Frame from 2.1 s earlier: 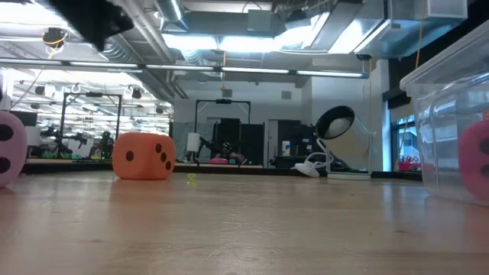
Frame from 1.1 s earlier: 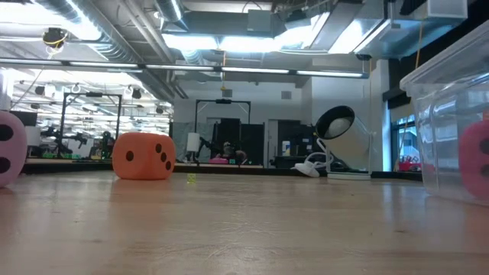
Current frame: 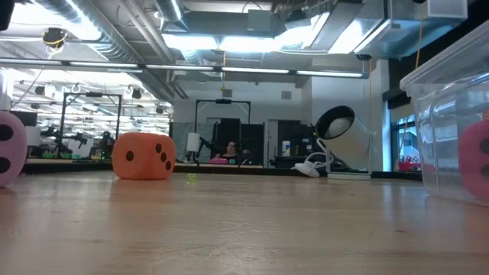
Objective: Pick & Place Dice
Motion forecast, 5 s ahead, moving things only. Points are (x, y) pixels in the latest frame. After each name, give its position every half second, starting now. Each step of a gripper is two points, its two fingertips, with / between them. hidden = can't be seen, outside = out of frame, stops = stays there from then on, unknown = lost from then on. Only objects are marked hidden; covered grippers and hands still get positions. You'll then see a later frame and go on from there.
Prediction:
robot's left gripper: outside outside outside outside outside outside (88, 36)/(89, 34) outside outside outside outside

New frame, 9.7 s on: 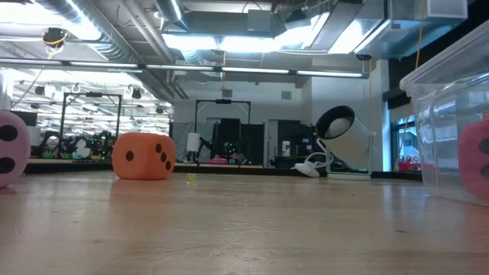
robot's left gripper: outside outside outside outside outside outside outside (49, 4)/outside outside outside outside

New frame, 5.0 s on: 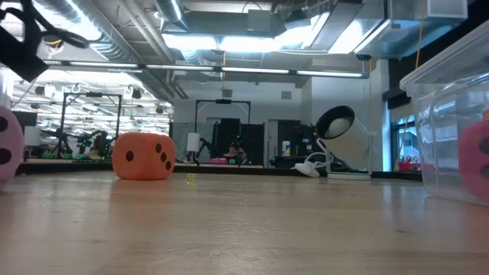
large light pink die: (1, 145) (36, 146) (71, 147) (92, 148) (92, 148) (173, 152) (234, 156) (234, 156) (234, 156) (233, 154) (232, 152)
robot's left gripper: outside (14, 117)/(14, 117) (112, 99)/(112, 98) (113, 27)/(113, 27) (19, 36)/(19, 36) (141, 92)/(141, 92) (199, 59)/(199, 59) outside outside outside outside
robot's right gripper: outside outside outside outside outside outside outside outside (265, 69)/(245, 67) (247, 75)/(224, 70) (231, 155)/(219, 131)

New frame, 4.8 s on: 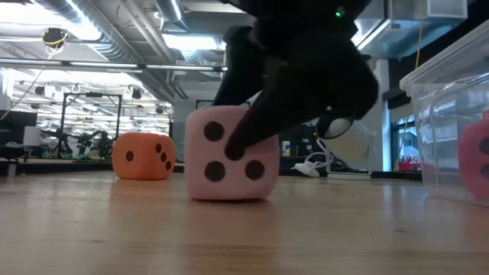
large light pink die: (231, 153) (234, 151) (236, 149) (238, 147) (313, 72) (412, 31) (449, 19) (470, 9) hidden hidden hidden
clear plastic bin: (460, 119) (460, 119) (460, 119) (460, 119) (460, 119) (474, 122) (484, 124) (484, 124) (484, 124) (483, 123) (473, 120)
robot's right gripper: (239, 130)/(219, 110) (226, 154)/(221, 138) (223, 148)/(224, 137) (242, 118)/(242, 115) (290, 25)/(291, 38) outside/(410, 8) outside outside outside outside outside

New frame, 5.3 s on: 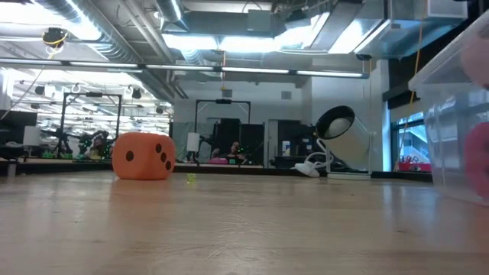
large light pink die: (483, 60) (481, 48) (486, 60) (487, 73) hidden hidden hidden hidden hidden hidden hidden
clear plastic bin: (465, 117) (449, 115) (449, 115) (450, 115) (457, 116) (461, 116) stops
large hot pink die: (486, 160) (468, 160) (469, 160) (475, 158) (481, 156) stops
small translucent orange die: hidden (465, 196) (465, 196) (467, 196) (480, 196) (487, 197) stops
robot's left gripper: outside outside outside outside outside outside outside (175, 38)/(178, 32) (186, 74)/(193, 70) (194, 151)/(203, 148) (195, 162)/(194, 161)
robot's right gripper: (469, 17)/(462, 27) (478, 12)/(471, 20) (480, 32)/(474, 37) (484, 38)/(478, 43) outside/(480, 46) outside/(485, 28) outside outside outside outside outside

